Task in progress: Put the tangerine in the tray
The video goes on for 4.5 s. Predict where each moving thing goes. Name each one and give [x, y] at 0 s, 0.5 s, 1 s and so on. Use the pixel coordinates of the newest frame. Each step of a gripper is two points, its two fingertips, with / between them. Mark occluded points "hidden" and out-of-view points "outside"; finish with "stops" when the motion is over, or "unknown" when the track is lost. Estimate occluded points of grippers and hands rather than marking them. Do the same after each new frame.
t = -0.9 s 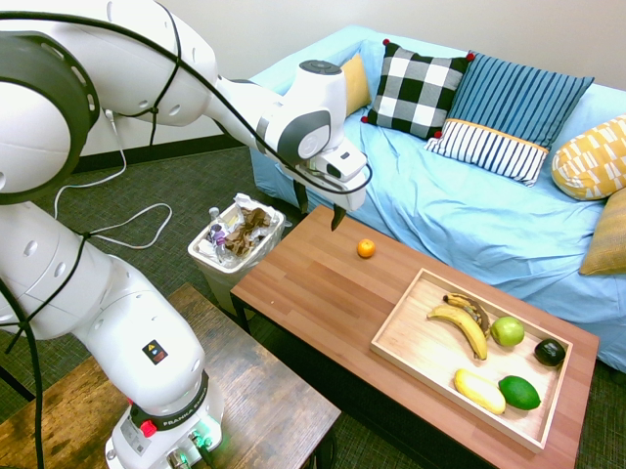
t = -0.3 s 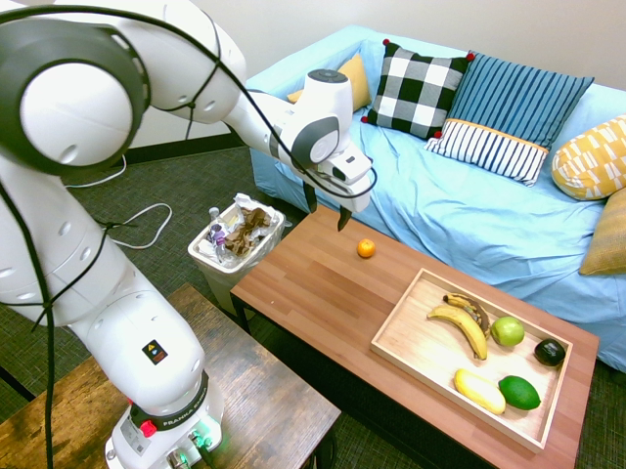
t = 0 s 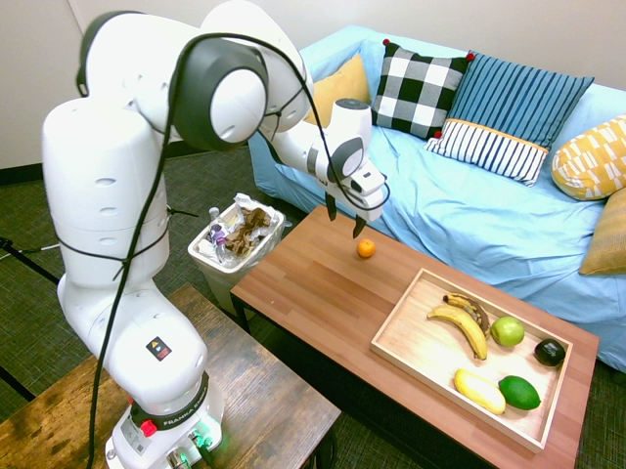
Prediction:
orange tangerine: [366, 248] [366, 248] [366, 248] [365, 248] [370, 248] [391, 245] [429, 266] [444, 317] [439, 338] [432, 342]
gripper: [354, 233]/[334, 217] [370, 238]/[352, 224] [376, 249]/[359, 234] [376, 251]/[359, 236] [373, 251]/[360, 240] [382, 244]/[374, 237] [433, 268]/[424, 257] [454, 326]/[446, 313] [442, 344]/[434, 331] [435, 348]/[427, 336]

